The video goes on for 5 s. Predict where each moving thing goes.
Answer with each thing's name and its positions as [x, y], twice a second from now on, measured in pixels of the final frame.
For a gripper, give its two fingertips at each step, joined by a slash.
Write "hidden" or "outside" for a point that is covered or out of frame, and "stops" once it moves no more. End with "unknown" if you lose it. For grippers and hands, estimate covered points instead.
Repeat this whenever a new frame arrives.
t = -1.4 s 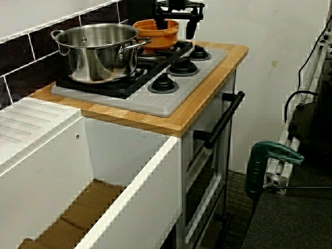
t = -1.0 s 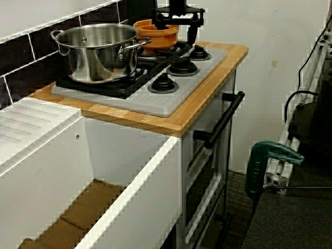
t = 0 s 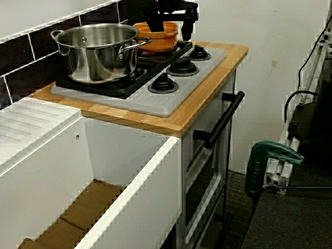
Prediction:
orange plastic pot: [156, 37] [156, 38] [156, 38] [157, 38] [157, 38] [158, 38] [161, 37] [166, 35] [171, 30] [173, 22] [176, 13]
black robot gripper: [158, 36]/[186, 40] [144, 33]/[173, 36] [130, 30]/[159, 32] [117, 27]/[146, 27] [120, 29]/[145, 30] [127, 33]/[147, 34] [134, 34]/[150, 35] [138, 32]/[153, 31] [142, 27]/[156, 25] [146, 17]/[158, 15] [149, 6]/[160, 5]

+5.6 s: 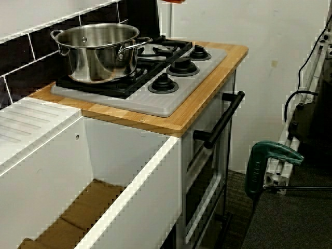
orange plastic pot: [173, 0] hidden hidden hidden hidden hidden hidden [142, 6] [150, 13] [156, 27] [157, 37]
black robot gripper: outside outside outside outside outside outside outside [112, 6]/[126, 1] [121, 13]/[133, 9] [127, 26]/[139, 23] [131, 38]/[142, 34]

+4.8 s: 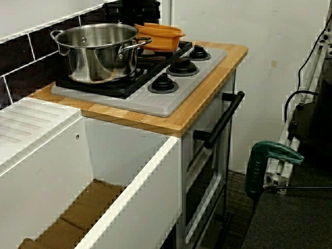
orange plastic pot: [158, 37] [156, 37] [154, 36] [152, 35] [154, 36] [157, 38] [160, 40] [165, 40] [169, 40] [167, 29] [165, 17]
black robot gripper: [130, 37]/[142, 34] [131, 38]/[143, 34] [132, 39]/[145, 34] [134, 40]/[146, 34] [132, 39]/[150, 35] [129, 39]/[154, 37] [130, 38]/[156, 37] [136, 37]/[155, 37] [142, 37]/[155, 36] [139, 26]/[152, 25] [137, 15]/[149, 13]

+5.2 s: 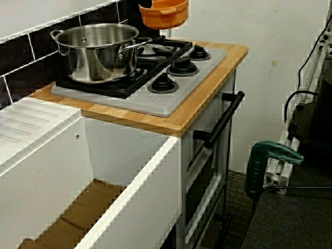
orange plastic pot: [164, 13] [165, 15] [159, 29] [159, 32] [159, 35] [161, 37] [164, 38] [166, 39] [166, 39] [168, 38] [170, 38]
black robot gripper: [136, 10]/[148, 8] [138, 13]/[149, 11] [133, 27]/[144, 25] [132, 30]/[150, 28] [131, 34]/[157, 32] [131, 34]/[159, 33] [131, 33]/[159, 32] [133, 32]/[159, 32] [139, 34]/[165, 34] [141, 35]/[162, 34] [142, 36]/[158, 34]

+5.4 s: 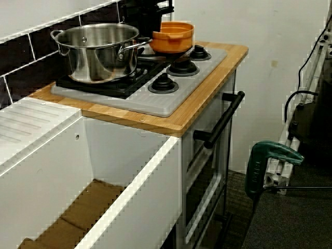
orange plastic pot: [171, 37] [165, 11] [162, 13] [160, 23] [157, 31] [156, 34] [159, 36] [165, 35] stops
black robot gripper: [144, 37]/[155, 35] [139, 11]/[149, 7] [136, 15]/[147, 10] [133, 26]/[144, 20] [131, 33]/[145, 29] [128, 34]/[150, 31] [134, 29]/[161, 27] [152, 16]/[179, 12] [164, 10]/[190, 6] [173, 9]/[199, 6] [174, 20]/[200, 18]

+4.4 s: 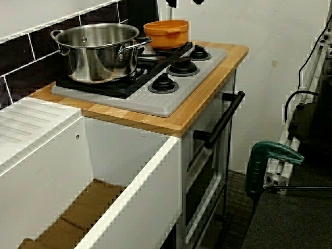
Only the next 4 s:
orange plastic pot: [166, 35] [166, 35] [166, 35] [166, 35] [165, 35] [163, 32] [158, 22] [154, 15] [150, 8]
black robot gripper: [172, 7]/[198, 4] [174, 18]/[200, 15] [176, 29]/[202, 26] [179, 29]/[196, 30] [181, 28]/[192, 32] [180, 25]/[189, 29] [176, 15]/[185, 19] [173, 8]/[181, 12] [169, 2]/[177, 6]

